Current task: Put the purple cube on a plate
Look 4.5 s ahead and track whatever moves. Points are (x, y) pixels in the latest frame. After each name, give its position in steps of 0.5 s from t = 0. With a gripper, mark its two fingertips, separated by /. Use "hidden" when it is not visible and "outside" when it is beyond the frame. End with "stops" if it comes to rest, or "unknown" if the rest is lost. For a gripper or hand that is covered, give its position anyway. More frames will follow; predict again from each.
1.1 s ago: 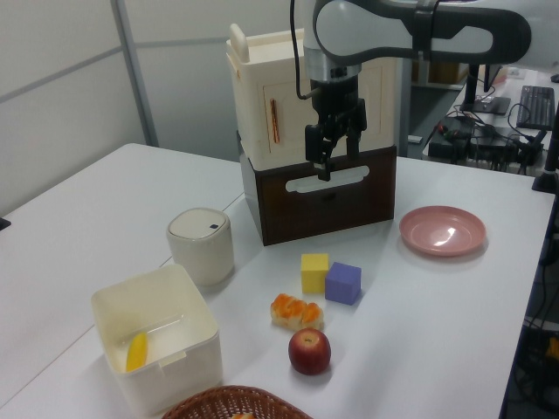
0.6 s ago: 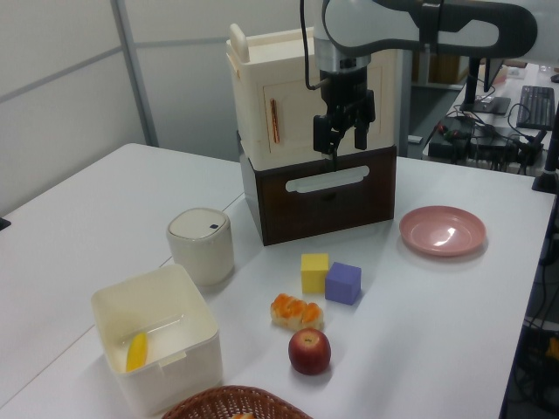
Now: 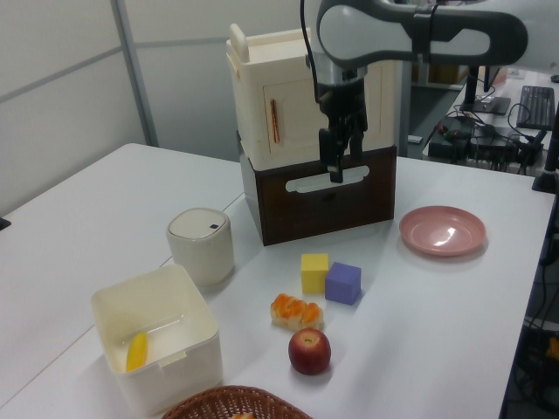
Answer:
purple cube: (343, 283) (343, 283) (343, 283) (344, 282) (353, 272) (398, 237) (443, 217) (454, 229) stops
gripper: (357, 159)/(338, 180) (348, 206)/(335, 231) (351, 251)/(339, 275) (354, 270)/(343, 294) (358, 271)/(351, 286) (412, 222)/(406, 236) (458, 210)/(453, 222) (455, 195)/(446, 215) (407, 192)/(389, 213) (330, 211)/(307, 235)

